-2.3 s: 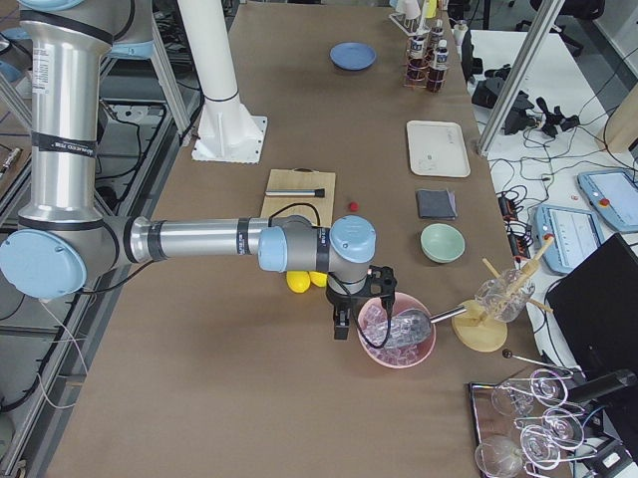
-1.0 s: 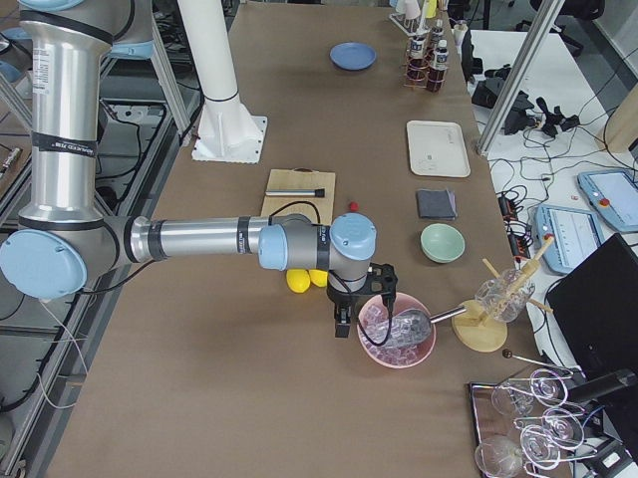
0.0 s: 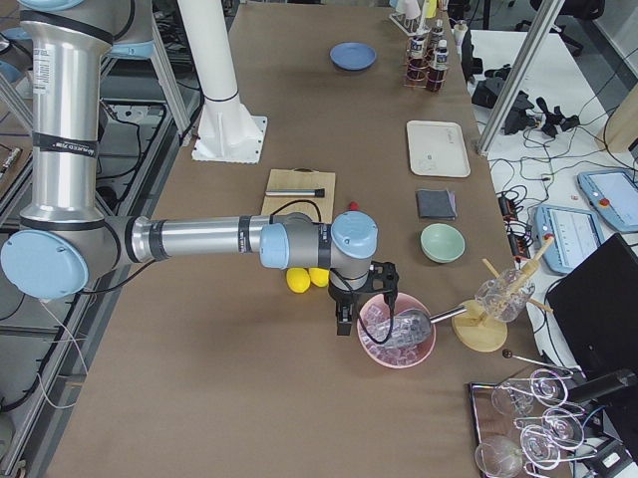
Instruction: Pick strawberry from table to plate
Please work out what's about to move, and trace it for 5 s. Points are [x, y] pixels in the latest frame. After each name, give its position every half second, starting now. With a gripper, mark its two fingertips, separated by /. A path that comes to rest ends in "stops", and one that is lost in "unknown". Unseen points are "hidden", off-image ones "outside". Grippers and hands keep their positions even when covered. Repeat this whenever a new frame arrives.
robot's left gripper: outside outside [381, 3]/[374, 9] [380, 11]/[375, 17] [380, 9]/[375, 16] [381, 8]/[376, 14] [381, 7]/[375, 13] [381, 7]/[375, 13] [380, 7]/[375, 14] [380, 8]/[375, 15] [378, 15]/[373, 22]
robot's right gripper: [342, 295]/[342, 329] [354, 258]/[359, 291] [363, 229]/[367, 260] [363, 217]/[363, 244] [356, 204]/[355, 227] [353, 195]/[352, 214] [355, 197]/[354, 213] [354, 202]/[353, 214] [353, 198]/[352, 205] [355, 188]/[354, 195] [366, 177]/[366, 185]

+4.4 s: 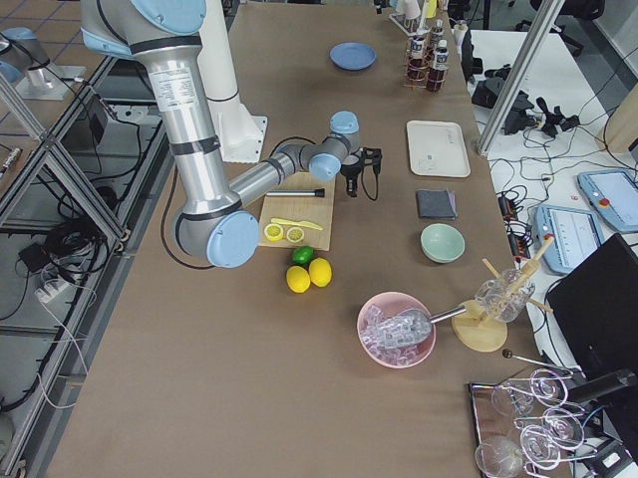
blue plate: [353, 56] [353, 56] [353, 56] [355, 58] [357, 60] [359, 62] [360, 90] [361, 122] [359, 136] [355, 139] [352, 143]
robot's left gripper: [380, 8]/[375, 14] [379, 13]/[375, 20] [369, 24]/[365, 31] [358, 39]/[354, 44] [354, 45]/[352, 48] [358, 49]/[358, 49] [367, 75]/[367, 76] [362, 109]/[363, 109] [347, 129]/[347, 130] [356, 118]/[357, 121] [381, 64]/[381, 68]
robot's right gripper: [354, 189]/[354, 196] [364, 180]/[363, 187] [372, 167]/[371, 175] [372, 162]/[372, 170] [373, 162]/[373, 170] [373, 162]/[373, 170] [373, 161]/[372, 169] [371, 160]/[371, 167] [371, 155]/[370, 163] [367, 148]/[366, 155] [358, 141]/[357, 148]

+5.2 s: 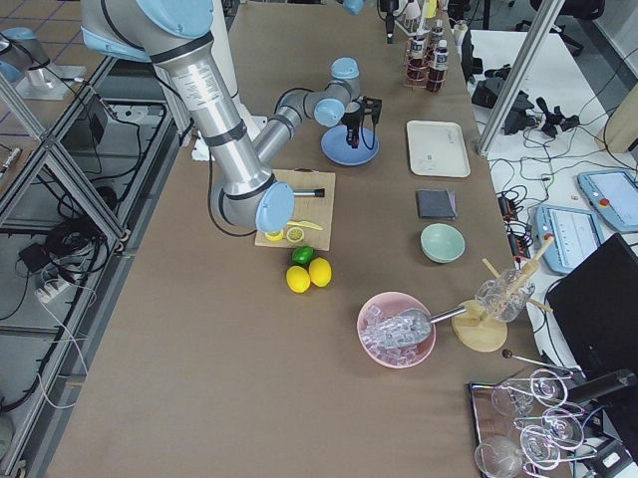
robot's left gripper: [387, 38]/[385, 42] [386, 3]/[383, 8] outside/[380, 0] outside outside outside outside outside outside stops
robot's right gripper: [356, 141]/[355, 148] [356, 140]/[355, 146] [351, 141]/[350, 146] [349, 142]/[348, 147] [355, 134]/[353, 149] [385, 140]/[384, 159] [411, 191]/[417, 214] [398, 264]/[409, 292] [362, 319]/[368, 354] [357, 334]/[357, 370] [362, 329]/[360, 364]

